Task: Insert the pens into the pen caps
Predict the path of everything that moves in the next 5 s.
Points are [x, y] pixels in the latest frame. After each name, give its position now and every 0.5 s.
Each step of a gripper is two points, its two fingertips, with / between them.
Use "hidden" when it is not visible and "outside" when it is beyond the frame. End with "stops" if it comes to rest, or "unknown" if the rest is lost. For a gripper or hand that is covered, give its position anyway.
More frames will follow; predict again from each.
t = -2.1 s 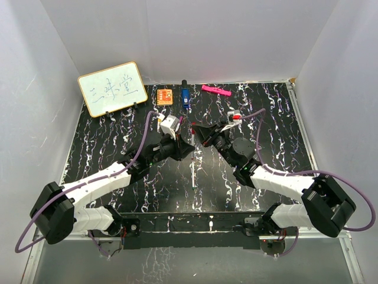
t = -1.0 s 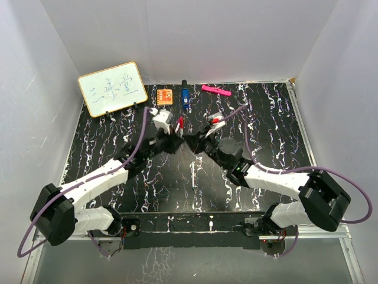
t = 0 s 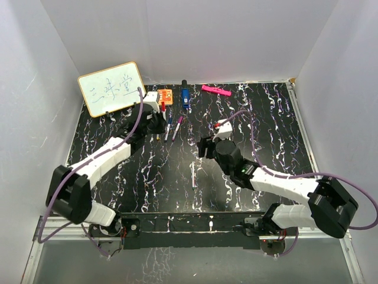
white pen with red tip: [164, 117] [153, 127] stops
red pen cap: [163, 106] hidden [151, 116] [154, 118] stops
white pen with green tip: [193, 175] [193, 175] [193, 175] [193, 175] [193, 175] [193, 175] [193, 175] [193, 175] [188, 174] [181, 171] [177, 172]
robot's left gripper: [165, 122]/[166, 122] [154, 127]/[154, 127] [151, 131]/[152, 131] [151, 131]/[154, 130] [149, 123]/[153, 123] [176, 152]/[182, 154] [185, 170]/[194, 174] [186, 170]/[196, 174] [187, 171]/[192, 172] [179, 166]/[182, 168] [175, 171]/[180, 174]
robot's right gripper: [199, 142]/[210, 139] [208, 137]/[228, 137] [209, 136]/[229, 136] [210, 135]/[230, 135] [213, 134]/[232, 136] [216, 133]/[234, 136] [223, 129]/[242, 134] stops

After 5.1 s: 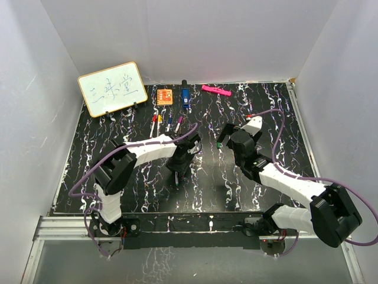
white pen with green tip: [177, 172] [176, 172] [176, 171] [172, 168] [171, 162] [173, 160] [176, 156] [177, 155] [179, 157] [188, 155] [196, 153]
green pen cap: [219, 144] [219, 144] [219, 144] hidden hidden hidden hidden hidden hidden [208, 128] [204, 126]
robot's left gripper: [175, 173]/[180, 176] [174, 173]/[180, 175] [175, 174]/[175, 174] [173, 171]/[173, 171] [170, 164]/[170, 164] [173, 163]/[173, 163] [176, 158]/[177, 158] [177, 158]/[178, 158] [179, 158]/[180, 158] [191, 157]/[191, 157] [197, 155]/[197, 155]
robot's right gripper: [223, 130]/[242, 135] [222, 130]/[240, 136] [222, 130]/[240, 136] [222, 140]/[238, 144] [216, 138]/[227, 140] [214, 144]/[223, 145] [214, 143]/[221, 143] [216, 143]/[217, 143] [213, 139]/[214, 139] [206, 133]/[207, 133] [204, 127]/[205, 126]

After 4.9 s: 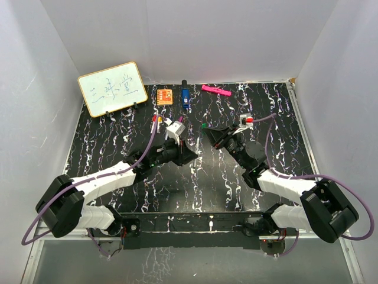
white pen with green tip: [196, 153] [197, 153] [198, 150] [199, 148] [201, 146] [202, 144] [199, 142] [190, 136] [184, 136] [187, 131] [186, 130]
green pen cap: [204, 127] [203, 125] [201, 127] [201, 127] [200, 127] [200, 125] [197, 124] [188, 120] [186, 123] [190, 118] [190, 119]
robot's left gripper: [197, 155]/[197, 155] [198, 156]/[198, 156] [199, 153]/[200, 153] [200, 151]/[200, 151] [202, 146]/[202, 146] [202, 143]/[202, 143] [198, 139]/[198, 139] [193, 136]/[193, 136] [185, 138]/[185, 138] [187, 132]/[187, 132] [184, 130]/[186, 130]
robot's right gripper: [204, 127]/[205, 127] [203, 126]/[204, 126] [201, 128]/[202, 128] [201, 129]/[201, 128] [200, 128]/[201, 128] [200, 126]/[200, 126] [197, 125]/[197, 125] [192, 124]/[197, 123] [208, 115]/[216, 114] [215, 120]/[224, 119] [214, 124]/[223, 123]

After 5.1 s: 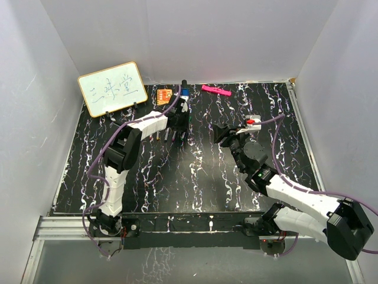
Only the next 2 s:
robot's left gripper: [184, 130]/[187, 130] [183, 124]/[189, 125] [146, 111]/[165, 110] [108, 124]/[129, 119] [108, 131]/[128, 125]
robot's right gripper: [214, 124]/[223, 123] [214, 125]/[223, 124] [238, 118]/[250, 122] [264, 117]/[276, 126] [260, 120]/[273, 129]

